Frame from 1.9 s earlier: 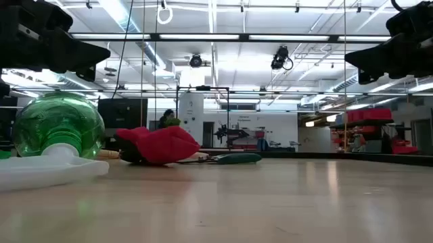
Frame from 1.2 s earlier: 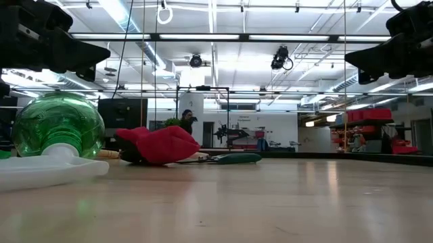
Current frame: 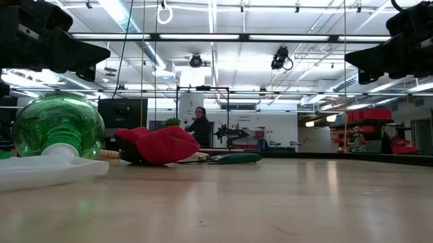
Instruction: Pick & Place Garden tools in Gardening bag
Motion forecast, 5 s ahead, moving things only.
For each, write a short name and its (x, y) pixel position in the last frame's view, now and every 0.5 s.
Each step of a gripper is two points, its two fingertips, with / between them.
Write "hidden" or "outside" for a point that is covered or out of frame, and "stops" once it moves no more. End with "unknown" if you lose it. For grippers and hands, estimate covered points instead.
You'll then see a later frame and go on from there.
robot's left gripper: (110, 57)/(109, 55) (110, 57)/(109, 56) (110, 57)/(108, 55) (110, 57)/(109, 55) (110, 57)/(109, 55) (110, 57)/(109, 56) (112, 57)/(110, 56) (110, 38)/(110, 37) (109, 21)/(109, 21) outside outside

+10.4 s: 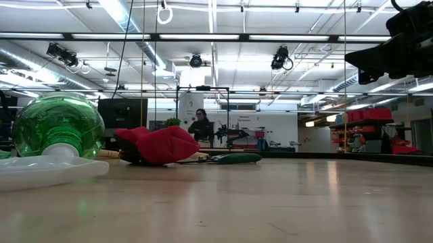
robot's left gripper: (59, 1)/outside (91, 59)/(20, 59) (117, 98)/(53, 102) (121, 102)/(56, 106) (109, 137)/(46, 142) (106, 135)/(46, 139) (104, 140)/(43, 144) (100, 156)/(40, 160) (94, 156)/(49, 158) (89, 157)/(45, 159) (85, 157)/(45, 158)

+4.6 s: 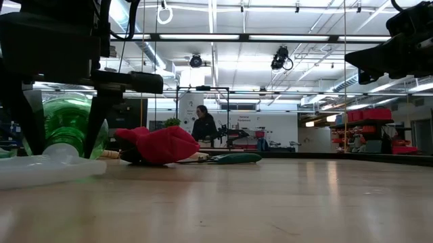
green spray bottle: (60, 140) (58, 139) (56, 139) (65, 117) (105, 46) (129, 11) (129, 18) (125, 30) (126, 36) (131, 42) (141, 47)
robot's left gripper: (86, 157)/(45, 159) (84, 157)/(46, 158) (79, 155)/(42, 155) (92, 133)/(55, 134) (134, 53)/(97, 50) (168, 2)/outside (161, 23)/(137, 18) (149, 42)/(130, 38) (147, 51)/(133, 48) (154, 51)/(143, 48) (162, 55)/(155, 52)

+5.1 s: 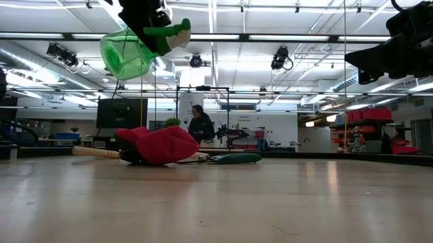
green spray bottle: (141, 48) (154, 56) (160, 64) (161, 67) (161, 65) (161, 59) (159, 56) (161, 55) stops
robot's left gripper: (162, 55)/(155, 53) (173, 62)/(168, 58) (177, 69)/(175, 67) (175, 72)/(174, 70) (176, 70)/(175, 67) (177, 66)/(175, 61) (177, 63)/(174, 57) (180, 62)/(178, 56) stops
robot's right gripper: (344, 60)/(343, 60) (344, 60)/(343, 60) (344, 60)/(343, 60) (344, 60)/(343, 60) (344, 60)/(343, 60) (344, 60)/(343, 60) (344, 60)/(343, 60) (344, 58)/(344, 58) (341, 40)/(341, 41) (342, 11)/(342, 11) outside

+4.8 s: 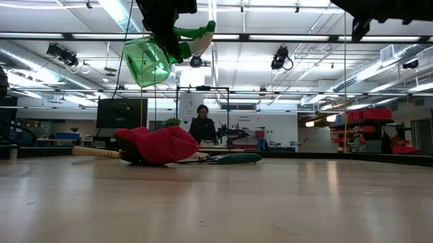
green spray bottle: (163, 54) (163, 54) (163, 54) (163, 54) (163, 54) (163, 53) (164, 52) (164, 51) (174, 37) (183, 26) (193, 24)
robot's left gripper: (180, 62)/(178, 56) (180, 62)/(178, 56) (180, 62)/(178, 56) (180, 62)/(178, 56) (180, 62)/(178, 56) (180, 62)/(178, 56) (180, 61)/(178, 55) (183, 58)/(180, 51) (188, 51)/(185, 44) (199, 25)/(198, 16) (210, 29)/(208, 22)
robot's right gripper: (330, 1)/(330, 1) outside outside outside outside outside (283, 4)/(283, 6) outside/(282, 15) outside/(281, 21) stops

